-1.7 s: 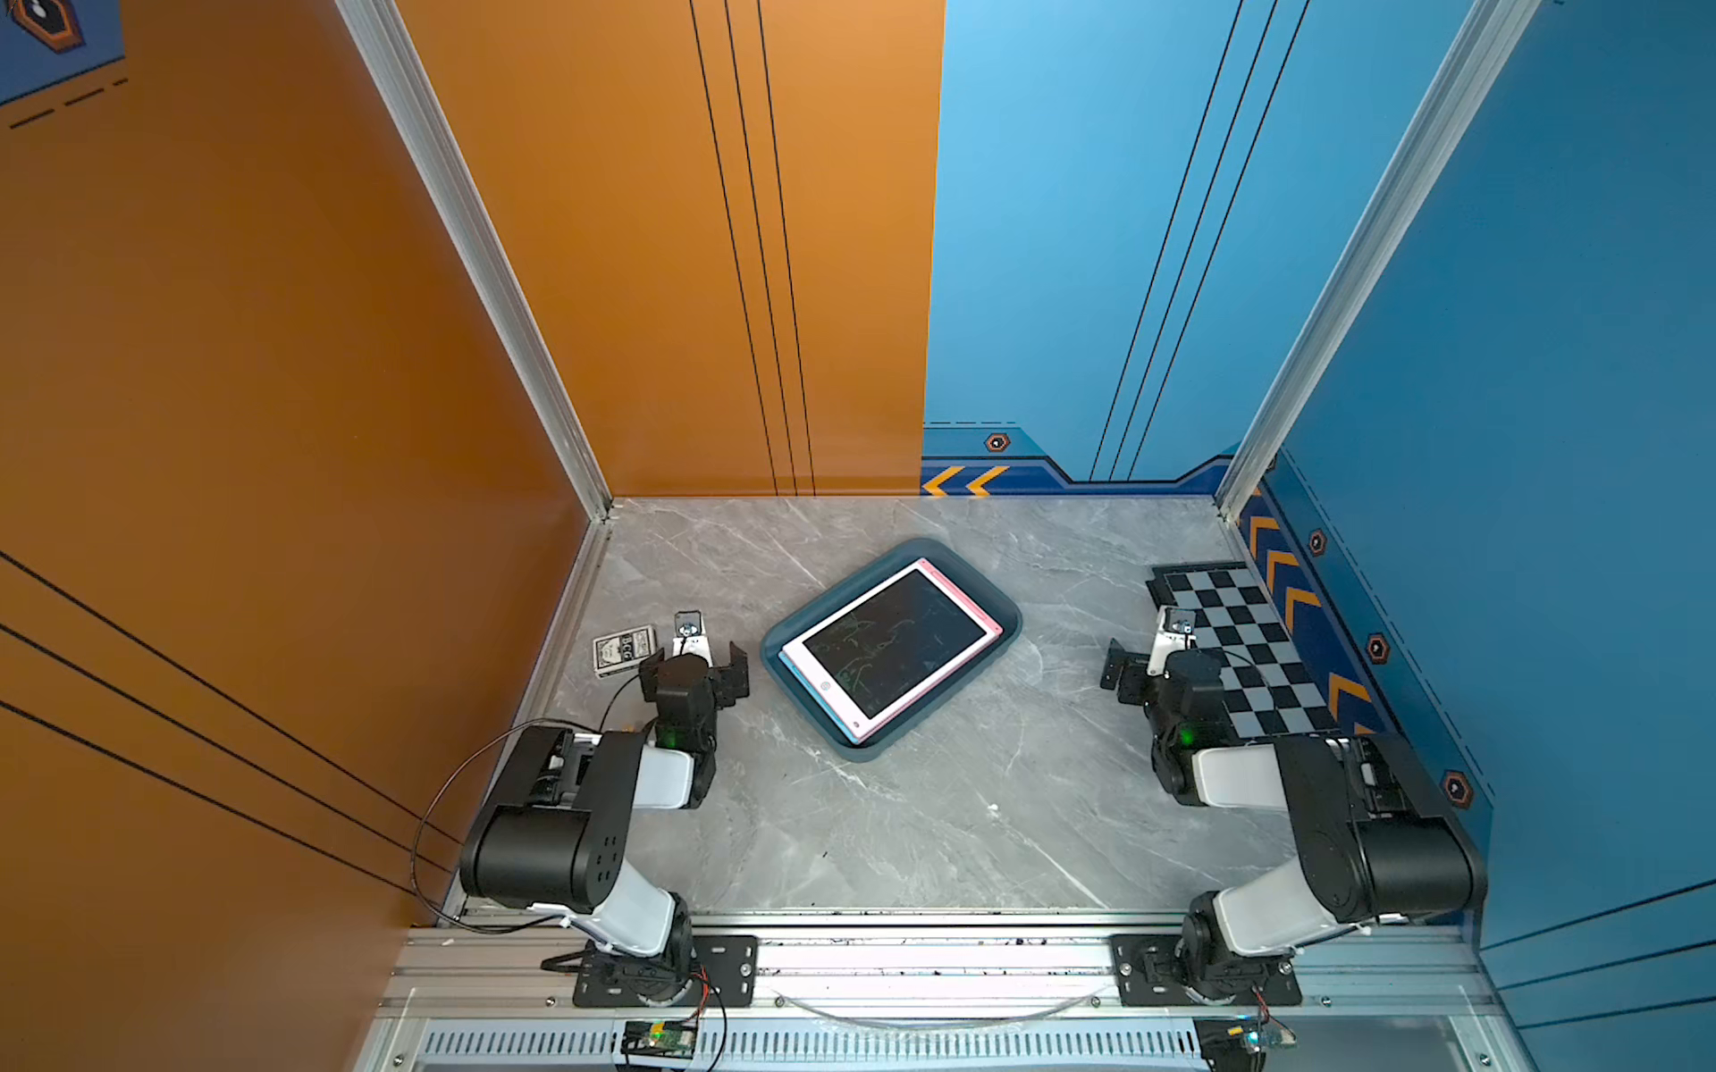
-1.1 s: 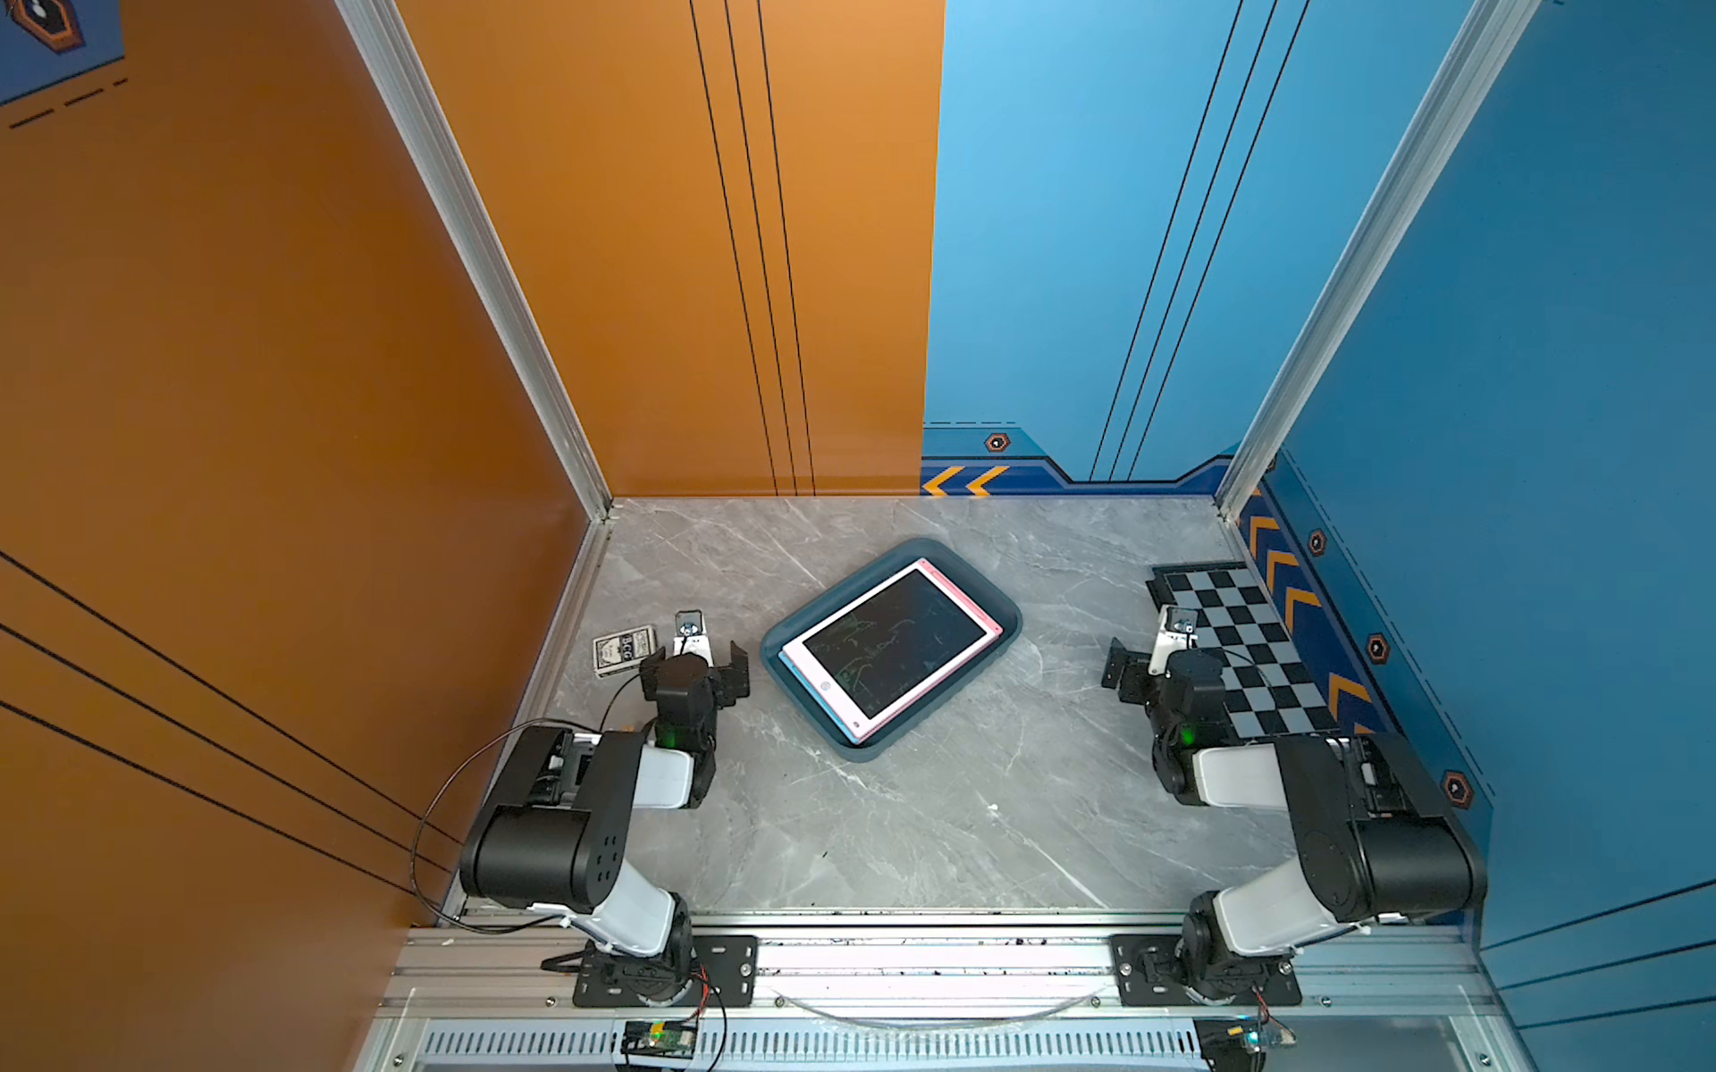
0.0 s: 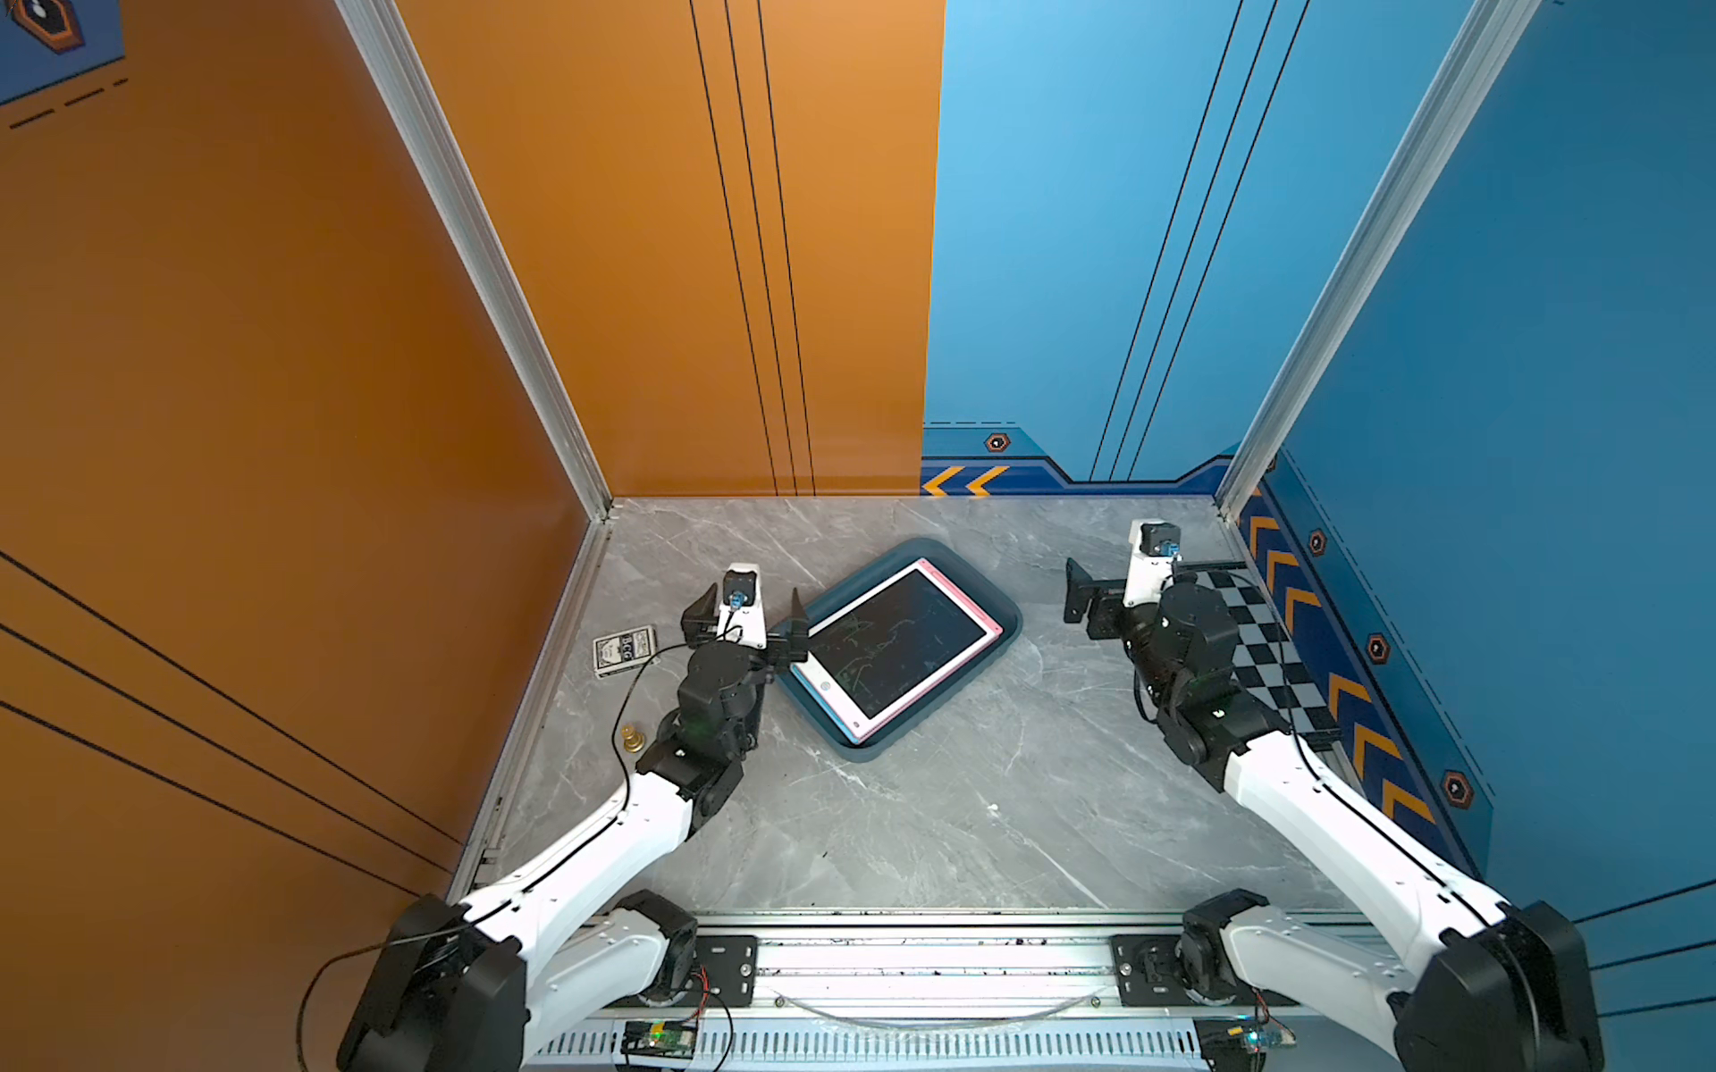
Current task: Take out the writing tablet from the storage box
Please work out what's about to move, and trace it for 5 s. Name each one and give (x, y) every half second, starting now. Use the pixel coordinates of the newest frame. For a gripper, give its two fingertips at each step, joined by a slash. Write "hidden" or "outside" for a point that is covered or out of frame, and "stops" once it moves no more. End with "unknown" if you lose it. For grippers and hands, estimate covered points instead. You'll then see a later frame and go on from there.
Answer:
pink and white writing tablet: (893, 649) (893, 649) (893, 649) (893, 649) (893, 649) (894, 649) (896, 649) (897, 661) (904, 682) stops
teal storage box: (890, 646) (890, 646) (890, 646) (890, 646) (890, 646) (891, 646) (893, 646) (894, 658) (901, 677) stops
robot's left gripper: (720, 587)/(794, 590) (852, 623)/(916, 616) (789, 643)/(838, 609) (764, 668)/(821, 637) (754, 694)/(812, 667) (772, 660)/(831, 643) (771, 659)/(830, 643) (767, 648)/(826, 637) (779, 642)/(839, 637) (782, 615)/(847, 607) (818, 668)/(880, 656)
robot's right gripper: (1067, 561)/(1140, 556) (955, 625)/(1001, 636) (985, 557)/(1045, 572) (953, 581)/(1009, 567) (948, 598)/(995, 587) (930, 661)/(979, 647) (965, 572)/(1023, 562) (943, 633)/(998, 619) (959, 678)/(1020, 669) (959, 658)/(1021, 651) (956, 641)/(1018, 636)

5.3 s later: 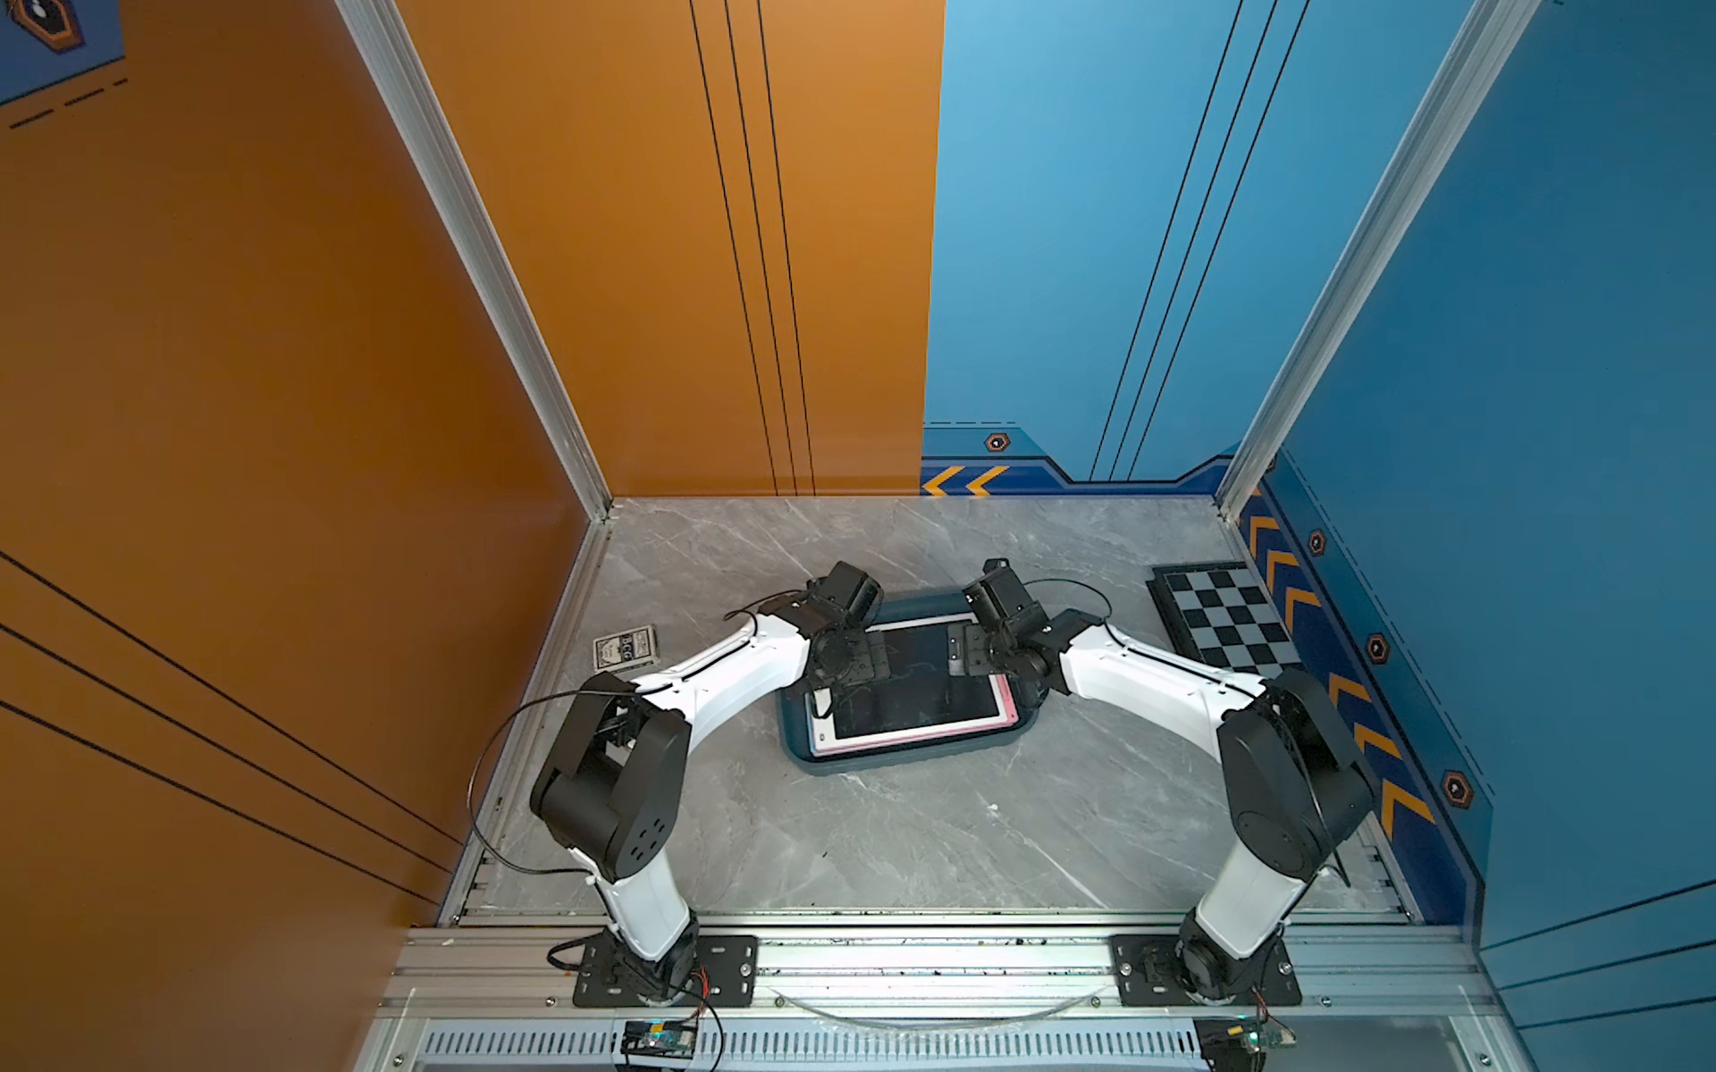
pink and white writing tablet: (912, 683) (912, 683) (912, 683) (942, 669) (950, 659) (954, 652) (957, 647) (919, 624) (843, 574) (818, 548) (836, 543)
red writing tablet: hidden hidden hidden hidden hidden (930, 662) (928, 662) (913, 656) (864, 632) (834, 622) (815, 616)
teal storage box: (909, 678) (909, 678) (909, 678) (934, 667) (945, 665) (947, 665) (944, 665) (933, 658) (879, 637) (847, 627) (828, 621)
white and blue writing tablet: hidden hidden hidden (939, 675) (945, 673) (947, 673) (940, 673) (923, 666) (870, 643) (839, 632) (820, 627)
robot's left gripper: (813, 679)/(874, 665) (809, 689)/(869, 673) (816, 689)/(874, 671) (855, 656)/(907, 633) (873, 643)/(918, 619) (893, 644)/(915, 633) (904, 632)/(909, 630) (875, 605)/(877, 604) (796, 558)/(797, 557) (753, 542)/(755, 541) (776, 510)/(778, 509)
robot's right gripper: (956, 645)/(1018, 640) (949, 647)/(1010, 642) (939, 659)/(998, 653) (936, 655)/(994, 653) (971, 613)/(1031, 621) (1026, 619)/(1086, 632) (1039, 645)/(1083, 651) (1037, 643)/(1054, 645) (991, 631)/(999, 632) (933, 617)/(943, 618) (935, 554)/(976, 555)

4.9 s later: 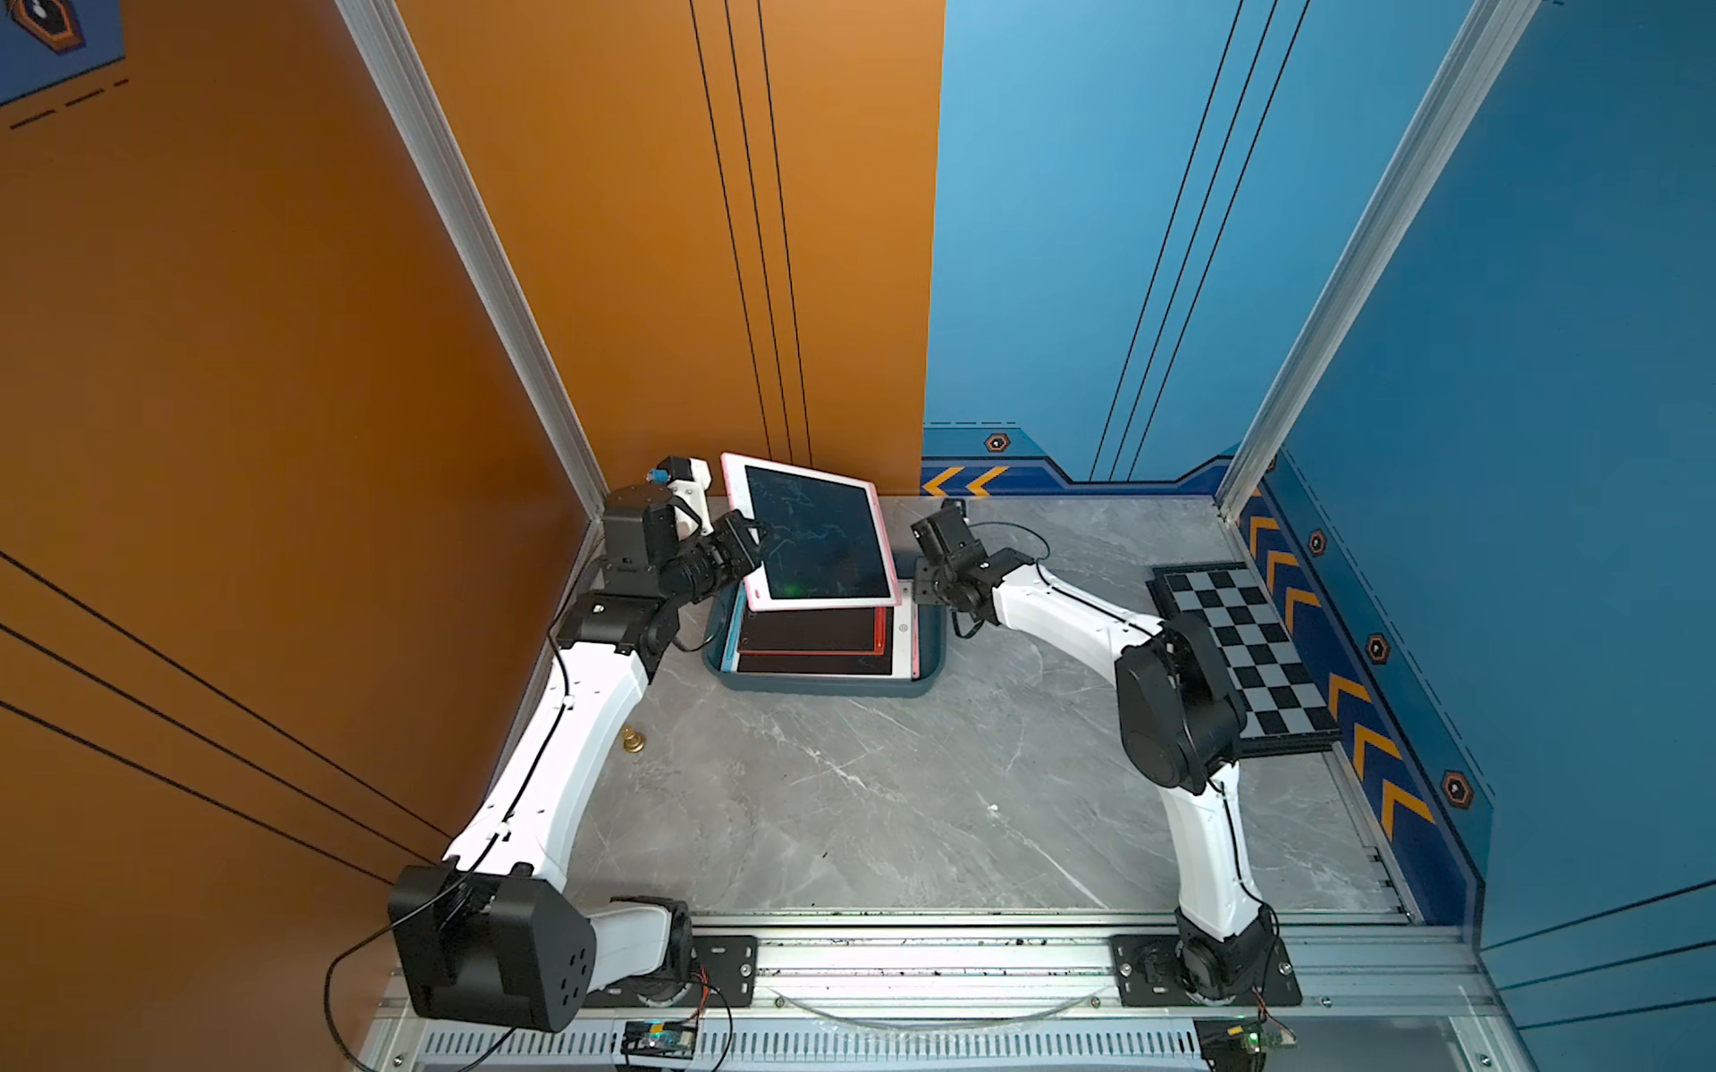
pink and white writing tablet: (810, 533) (941, 584) (1036, 633) (1078, 682) (1043, 661) (1002, 617) (993, 599) (995, 591) (1002, 577) (1014, 565) (1051, 563)
robot's left gripper: (769, 526)/(770, 525) (877, 529)/(879, 529) (1014, 626)/(1016, 625) (1048, 657)/(1051, 657) (1008, 643)/(1010, 643) (942, 576)/(943, 575) (940, 566)/(941, 565) (934, 554)/(935, 553) (937, 536)/(937, 534) (937, 535)/(939, 523) (881, 521)/(883, 497)
robot's right gripper: (923, 574)/(955, 575) (1055, 481)/(1122, 497) (1115, 480)/(1180, 507) (1094, 513)/(1161, 534) (1141, 584)/(1195, 617) (1087, 592)/(1114, 614) (1073, 593)/(1086, 608) (1069, 608)/(1072, 615) (1070, 618)/(1072, 623) (1082, 613)/(1082, 615) (1134, 602)/(1134, 604)

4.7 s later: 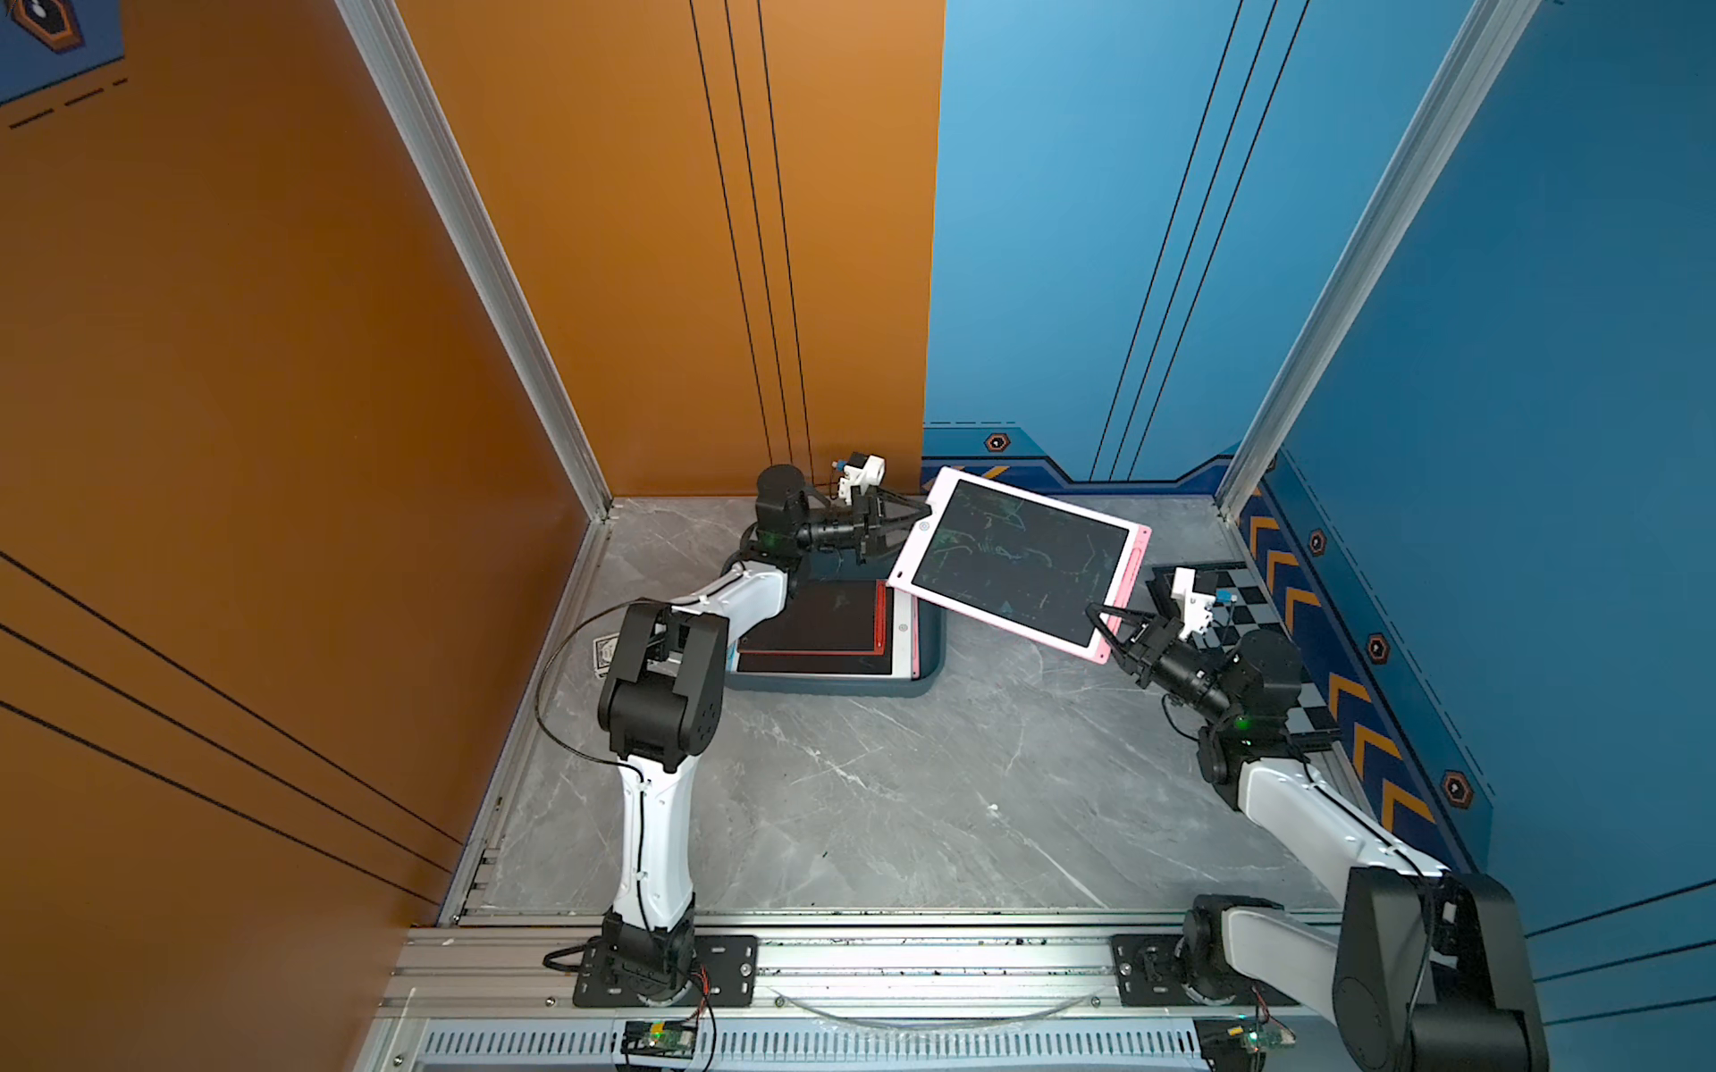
pink and white writing tablet: (1019, 563) (1073, 563) (1092, 557) (1072, 548) (1089, 568) (1081, 576) stops
robot's left gripper: (926, 527)/(927, 508) (887, 528)/(890, 505) (912, 573)/(944, 552) (859, 594)/(904, 578) (841, 599)/(888, 582) (821, 609)/(868, 589) (808, 617)/(855, 596) (808, 618)/(855, 597) (806, 628)/(852, 605) (798, 633)/(845, 611) (768, 648)/(821, 625)
robot's right gripper: (1091, 608)/(1091, 609) (1151, 598)/(1151, 600) (1121, 587)/(1121, 589) (1074, 577)/(1074, 579) (1088, 605)/(1088, 607) (1074, 608)/(1073, 610) (1074, 607)/(1071, 612) (1072, 602)/(1068, 611) (1078, 618)/(1072, 635) (1081, 616)/(1074, 636) (1073, 613)/(1067, 650)

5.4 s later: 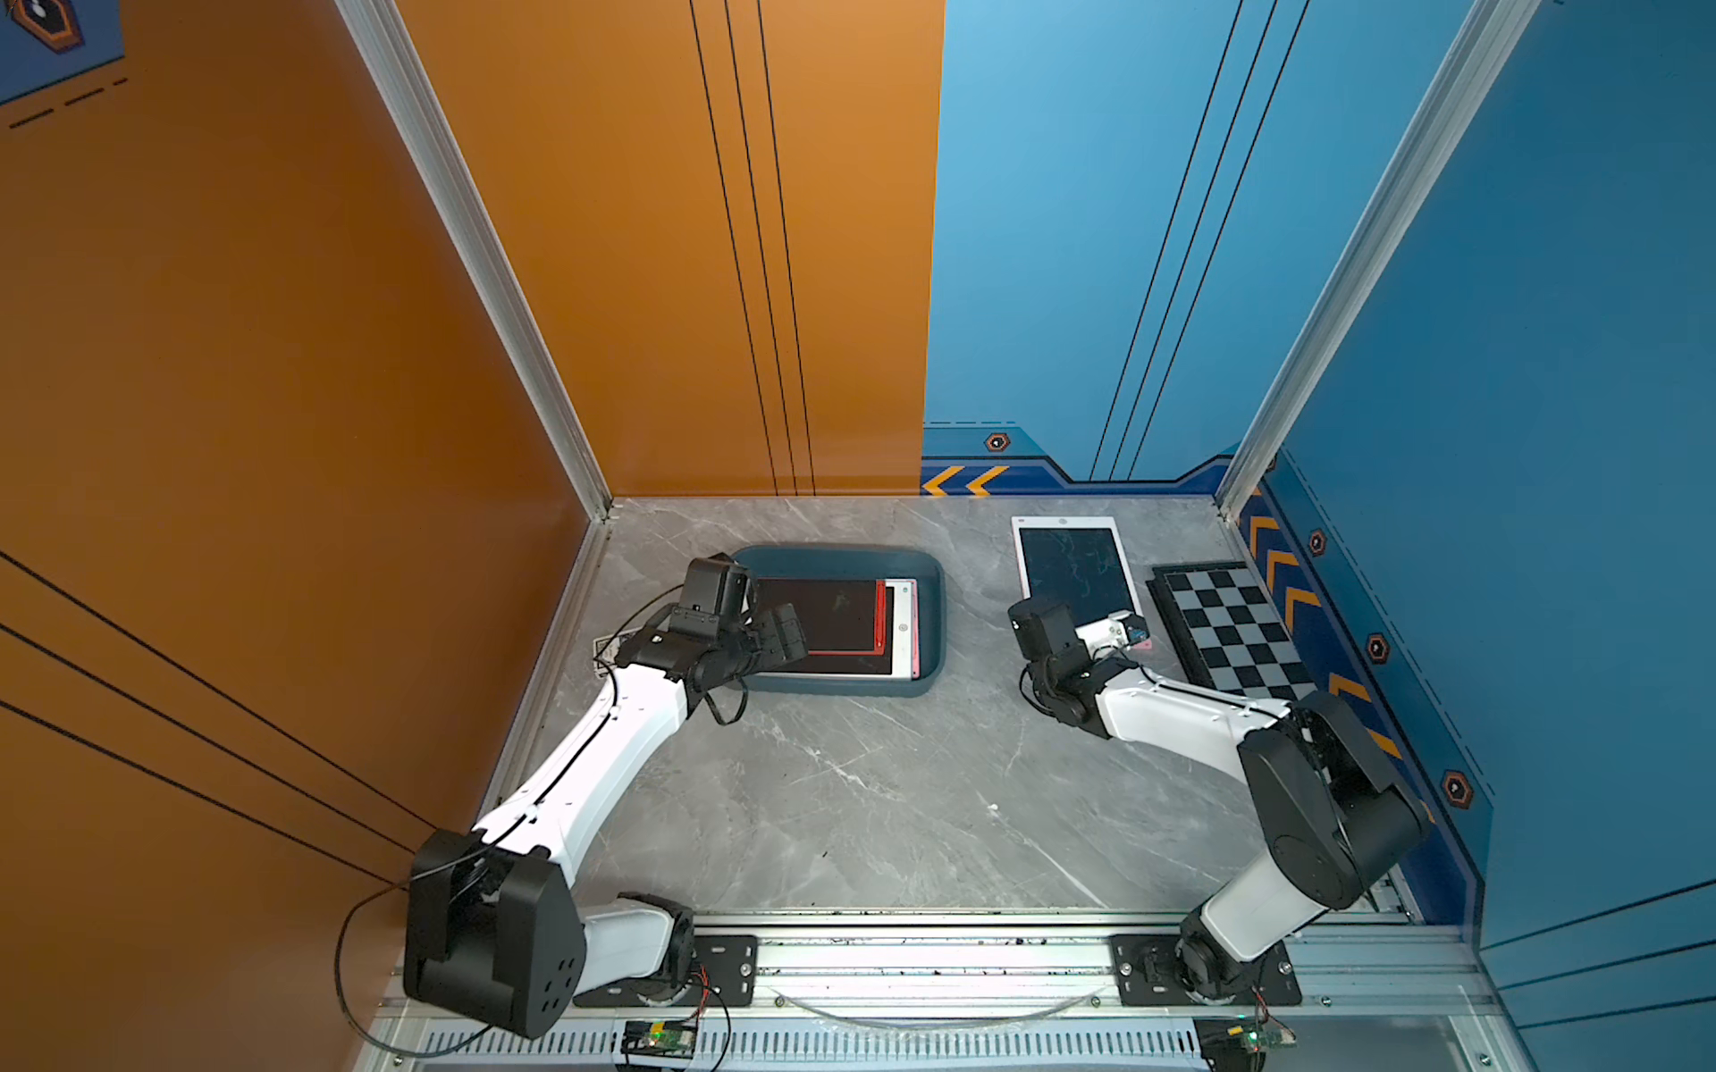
red writing tablet: (812, 616) (812, 616) (812, 616) (815, 616) (855, 614) (861, 609) (874, 587) (884, 590) (888, 590) (891, 567) (898, 541)
robot's left gripper: (741, 651)/(799, 630) (725, 634)/(785, 617) (728, 631)/(788, 621) (742, 637)/(799, 629) (789, 634)/(844, 624) (797, 625)/(848, 603) (842, 577)/(882, 552) (853, 595)/(862, 591) (858, 592)/(860, 591) (846, 543)/(847, 542) (855, 546)/(856, 546)
robot's right gripper: (1047, 604)/(1061, 644) (945, 577)/(985, 592) (923, 637)/(965, 640) (918, 648)/(946, 649) (920, 651)/(937, 652) (926, 648)/(940, 649) (931, 645)/(945, 647) (934, 642)/(947, 644) (950, 628)/(974, 632) (988, 558)/(1015, 568) (963, 549)/(967, 556)

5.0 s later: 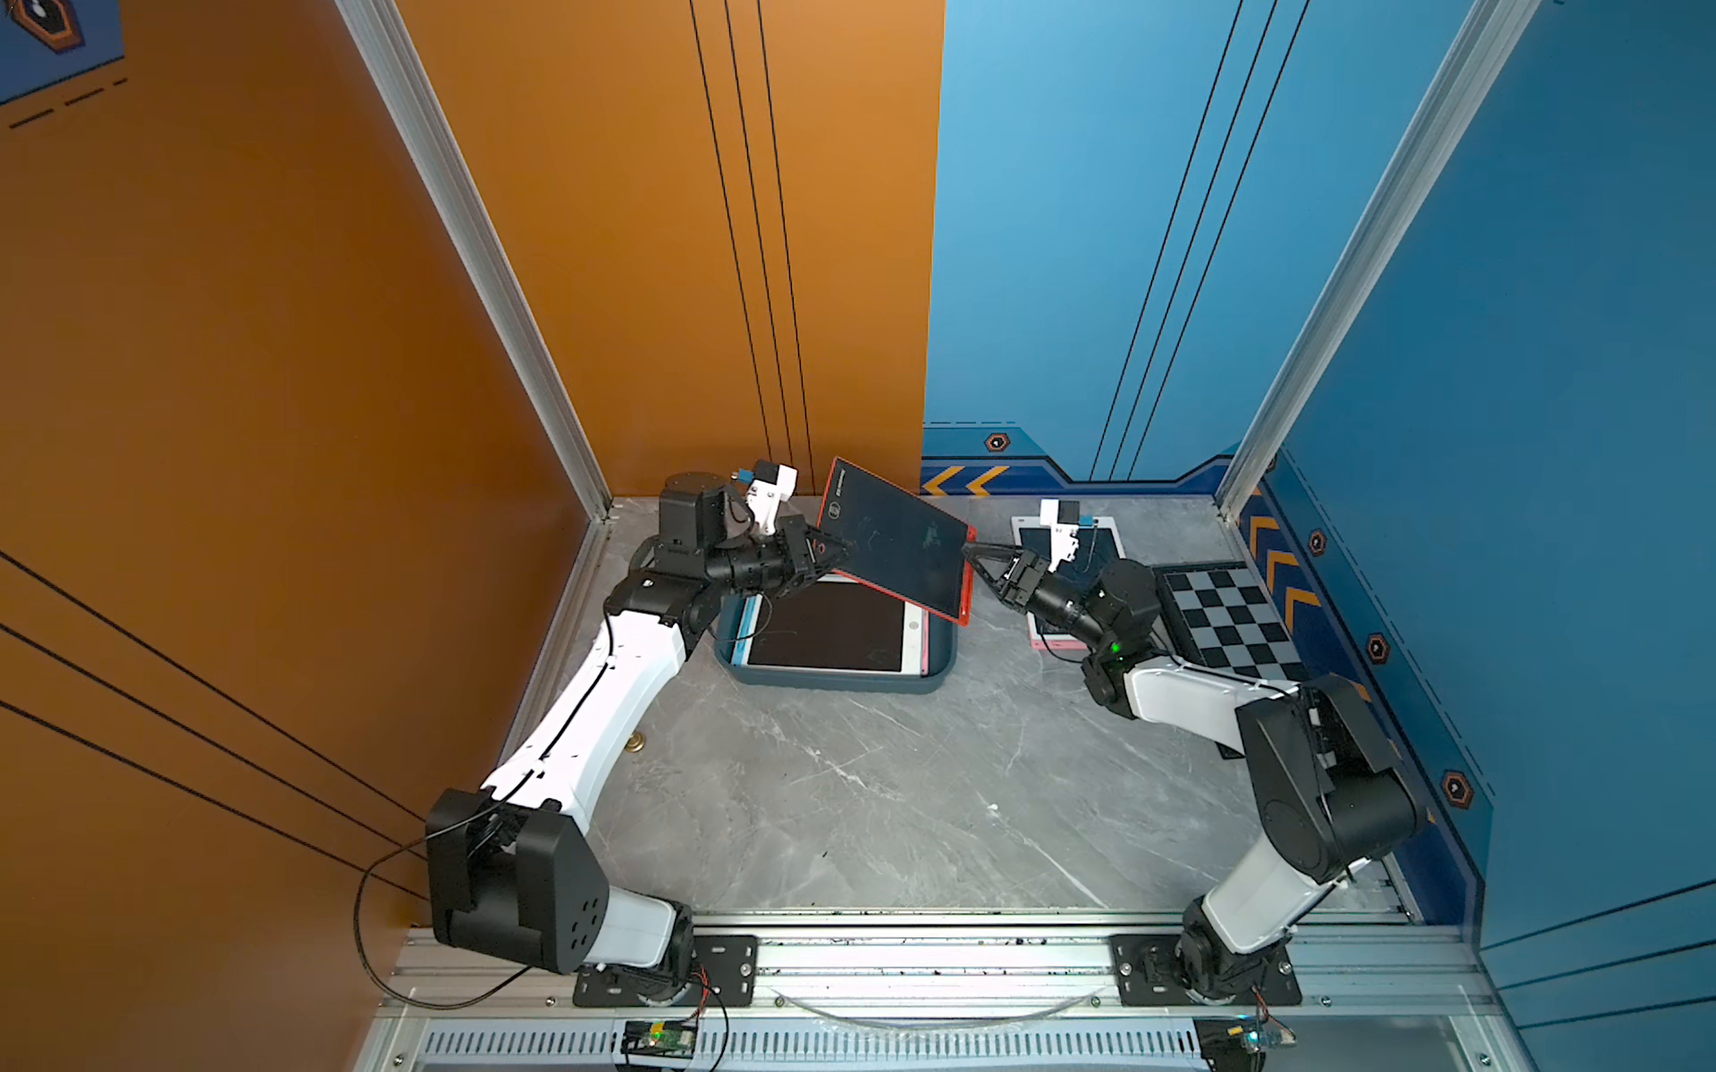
red writing tablet: (898, 541) (898, 539) (898, 537) (904, 543) (915, 555) (938, 523) (922, 504) (930, 498) (930, 498) (949, 515) (1077, 667)
robot's left gripper: (855, 546)/(856, 546) (852, 543)/(853, 542) (855, 541)/(856, 540) (862, 556)/(863, 555) (858, 554)/(874, 531) (835, 554)/(868, 526) (886, 546)/(912, 521) (897, 516)/(901, 512) (907, 503)/(907, 502) (923, 520)/(924, 519) (1061, 662)/(1062, 662)
robot's right gripper: (963, 549)/(967, 556) (974, 558)/(978, 566) (969, 561)/(973, 569) (962, 559)/(962, 564) (969, 567)/(969, 567) (988, 541)/(988, 542) (972, 528)/(971, 529) (977, 530)/(977, 532) (992, 544)/(989, 557) (1094, 529)/(1118, 552) (1176, 591)/(1226, 615)

